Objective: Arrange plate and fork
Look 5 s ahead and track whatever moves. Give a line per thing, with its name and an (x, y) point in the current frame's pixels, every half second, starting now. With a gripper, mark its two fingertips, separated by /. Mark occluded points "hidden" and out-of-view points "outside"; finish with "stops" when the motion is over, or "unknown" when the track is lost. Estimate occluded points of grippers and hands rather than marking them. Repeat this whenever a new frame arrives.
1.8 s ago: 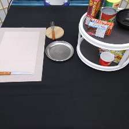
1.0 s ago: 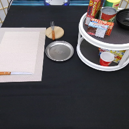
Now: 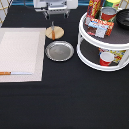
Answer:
round metal plate: (60, 51) (60, 51) (60, 51) (60, 51) (59, 51) (56, 51) (52, 51) (44, 52) (35, 53) (26, 54) (19, 54)
gripper: (49, 20)/(64, 19) (49, 31)/(63, 29) (49, 39)/(62, 37) (48, 46)/(62, 44) (48, 51)/(61, 49) (47, 52)/(60, 51) (42, 52)/(55, 52) (34, 52)/(47, 52) (25, 55)/(39, 56) (16, 57)/(29, 58) (8, 56)/(22, 57)

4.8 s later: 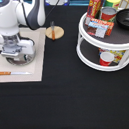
round metal plate: (21, 54) (18, 54) (15, 53) stops
gripper: (11, 56)/(25, 58) (6, 55)/(19, 56) (6, 54)/(20, 55) (9, 47)/(24, 48) (16, 36)/(30, 37) (23, 28)/(37, 28) (35, 25)/(48, 27) (46, 24)/(60, 26) (48, 23)/(61, 24) (47, 26)/(60, 26) (47, 31)/(59, 31)

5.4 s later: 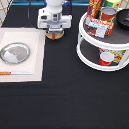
fork with wooden handle: (53, 31) (53, 31) (55, 31) (57, 31) (54, 28) (51, 24) (44, 23) (38, 22) (33, 22) (31, 23) (30, 25)
gripper: (48, 33)/(60, 33) (49, 34)/(60, 33) (50, 34)/(60, 33) (56, 34)/(59, 34) (58, 33)/(60, 33) (52, 27)/(54, 27) (43, 26)/(45, 26) (35, 25)/(37, 25) (29, 24)/(31, 24) (28, 24)/(30, 25) (28, 26)/(29, 27)

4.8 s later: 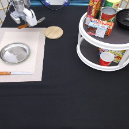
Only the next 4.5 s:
fork with wooden handle: (31, 24) (28, 27) (26, 29) (24, 32) (23, 33) stops
gripper: (28, 25)/(29, 26) (25, 28)/(25, 29) (17, 30)/(18, 31) (17, 31)/(17, 33) (20, 33)/(20, 34) (19, 32)/(19, 34) (19, 32)/(18, 33) (20, 32)/(19, 34) (20, 31)/(20, 36) (18, 25)/(17, 33)

